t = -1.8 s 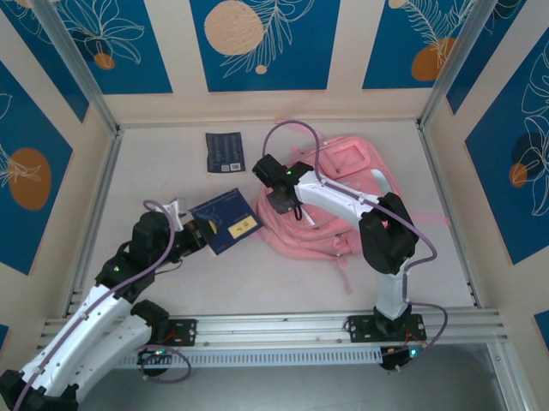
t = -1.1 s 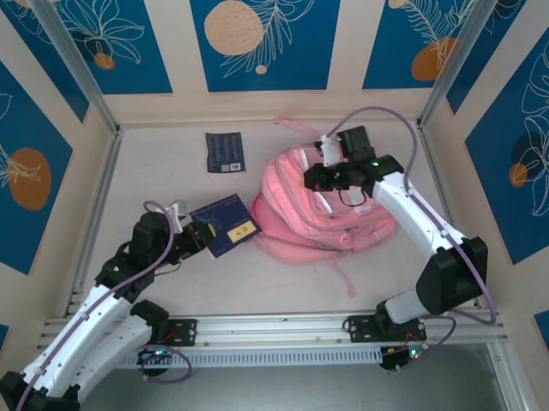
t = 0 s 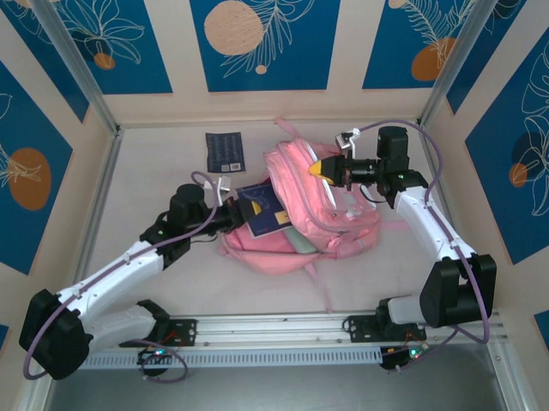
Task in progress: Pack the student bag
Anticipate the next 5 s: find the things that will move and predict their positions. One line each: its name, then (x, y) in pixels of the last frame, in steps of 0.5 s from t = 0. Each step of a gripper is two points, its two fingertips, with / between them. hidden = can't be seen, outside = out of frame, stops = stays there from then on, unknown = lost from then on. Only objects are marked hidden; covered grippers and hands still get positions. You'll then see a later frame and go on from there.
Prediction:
navy book with yellow label: (272, 206) (302, 206) hidden hidden hidden hidden hidden hidden hidden hidden hidden
navy book with white barcodes: (225, 152) (225, 152) (225, 152) (225, 152) (225, 152) (225, 152) (225, 152) (226, 152) (228, 151) (204, 168) (186, 206)
robot's left gripper: (259, 210)/(260, 209) (287, 214)/(288, 214) (318, 201)/(325, 196) (295, 212)/(310, 202) (230, 202)/(248, 191) (201, 177)/(219, 163) (202, 164)/(220, 159) (210, 170)/(221, 167) (215, 166)/(215, 166) (194, 176)/(194, 176) (181, 214)/(181, 214)
robot's right gripper: (310, 170)/(310, 170) (309, 170)/(309, 170) (313, 169)/(313, 169) (328, 168)/(328, 168) (316, 175)/(316, 175) (290, 187)/(305, 184) (287, 193)/(305, 188) (289, 193)/(306, 189) (289, 194)/(305, 190) (286, 196)/(302, 192) (264, 210)/(277, 205)

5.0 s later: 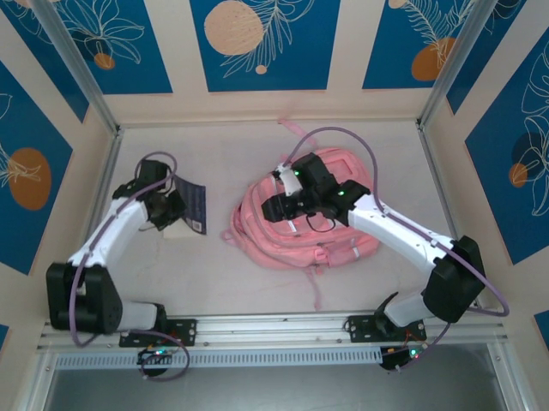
pink backpack: (306, 210) (309, 209) (310, 209) (311, 209) (311, 209) (312, 209) (312, 209) (312, 209) (314, 209) stops
navy book with white barcodes: (186, 206) (201, 241) (205, 257) (205, 257) (205, 257) (206, 257) (205, 254) (204, 251) (215, 239) (230, 223) (245, 215)
robot's left gripper: (181, 214)/(181, 214) (199, 248)/(199, 248) (164, 258)/(195, 247) (168, 262)/(187, 251) (175, 272)/(190, 262) (184, 270)/(192, 264) (188, 268)/(193, 264) (190, 266)/(196, 262) (188, 265)/(208, 249) (203, 251)/(220, 236) (220, 232)/(229, 221)
robot's right gripper: (264, 211)/(276, 206) (235, 229)/(247, 226) (236, 243)/(249, 240) (223, 250)/(236, 247) (219, 254)/(231, 252) (219, 257)/(230, 255) (217, 256)/(228, 255) (215, 253)/(220, 254) (227, 247)/(229, 247) (244, 233)/(246, 233) (261, 227)/(262, 227)

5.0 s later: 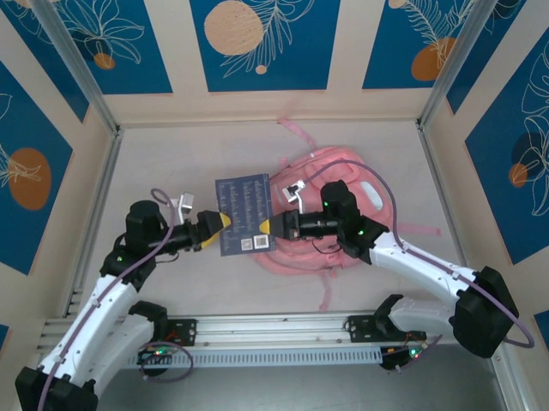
navy book with white barcodes: (245, 215) (248, 213) (251, 214) (254, 217) (257, 218) (262, 215) (262, 195) (259, 190) (250, 199) (242, 209) (224, 220)
robot's left gripper: (220, 232)/(229, 221) (232, 241)/(242, 230) (238, 235)/(243, 229) (239, 231)/(240, 230) (240, 235)/(240, 235) (236, 235)/(242, 231) (236, 220)/(239, 210) (241, 221)/(245, 210) (241, 211)/(243, 205) (238, 213)/(238, 212) (191, 228)/(192, 227)
robot's right gripper: (261, 227)/(262, 228) (262, 226)/(263, 226) (264, 227)/(265, 228) (267, 228)/(270, 230) (270, 221)/(272, 222) (273, 217)/(274, 217) (272, 201)/(273, 201) (269, 197)/(270, 198) (270, 202)/(270, 203) (272, 204)/(276, 210) (298, 210)/(310, 215)

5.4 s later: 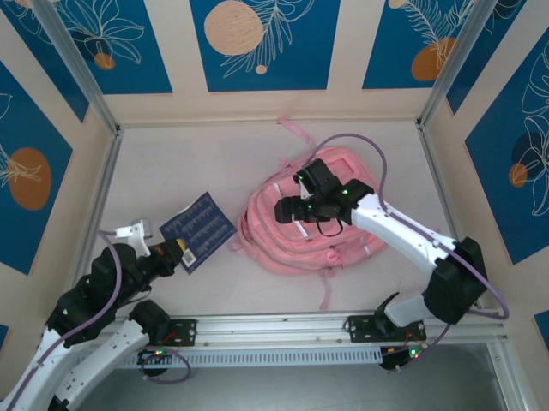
navy book with white barcodes: (198, 233) (197, 235) (198, 236) (223, 238) (255, 227) (281, 215) (299, 208) hidden hidden hidden hidden
robot's left gripper: (181, 242)/(182, 242) (180, 244)/(181, 243) (181, 245)/(182, 244) (199, 244)/(200, 244) (238, 231)/(239, 230) (264, 217)/(265, 217) (281, 218)/(281, 217) (304, 210)/(305, 209) (304, 213)/(316, 205) (264, 221)/(277, 214) (227, 228)/(240, 223)
robot's right gripper: (281, 214)/(306, 212) (271, 222)/(293, 210) (284, 215)/(284, 215) (311, 183)/(311, 183) (310, 185)/(310, 185) (308, 184)/(308, 184) (310, 183)/(310, 183) (304, 185)/(304, 185) (307, 183)/(307, 183) (311, 183)/(311, 183) (286, 197)/(287, 197)

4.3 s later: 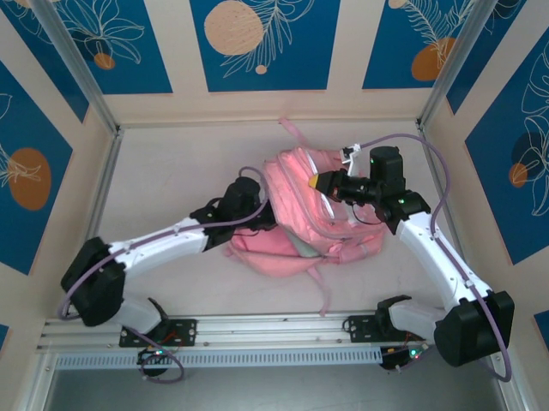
pink backpack: (312, 212) (309, 213) (306, 214) (303, 215) (302, 215) (300, 214) (298, 212) (298, 210) stops
robot's left gripper: (288, 215)/(302, 208) (237, 223)/(251, 216) (218, 233)/(232, 229) (215, 240)/(229, 237) (218, 254)/(231, 251) (216, 256)/(230, 254) (228, 265)/(241, 266) (249, 257)/(264, 261) (268, 249)/(282, 254) (271, 249)/(276, 251) (263, 254)/(268, 256)
robot's right gripper: (311, 182)/(311, 182) (304, 187)/(304, 187) (269, 202)/(272, 203) (270, 202)/(284, 203) (276, 225)/(289, 222) (274, 228)/(274, 228) (268, 204)/(268, 204) (264, 192)/(264, 192) stops

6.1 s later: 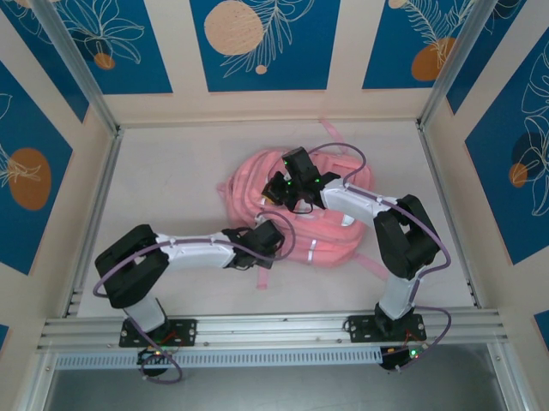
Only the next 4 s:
pink backpack: (301, 207) (302, 208) (303, 209) (305, 208) (307, 207) (307, 206) (310, 205) stops
robot's left gripper: (263, 251)/(264, 251) (258, 250)/(258, 250) (268, 257)/(268, 257) (291, 256)/(291, 256) (294, 261)/(294, 261) (286, 261)/(286, 261) (268, 255)/(268, 255) (259, 252)/(259, 252) (271, 265)/(271, 265)
robot's right gripper: (265, 195)/(265, 195) (261, 188)/(270, 194) (307, 209)/(318, 216) (316, 262)/(328, 277) (324, 251)/(328, 258) (328, 251)/(329, 251) (335, 248)/(335, 249) (339, 243)/(345, 249) (324, 262)/(334, 271)

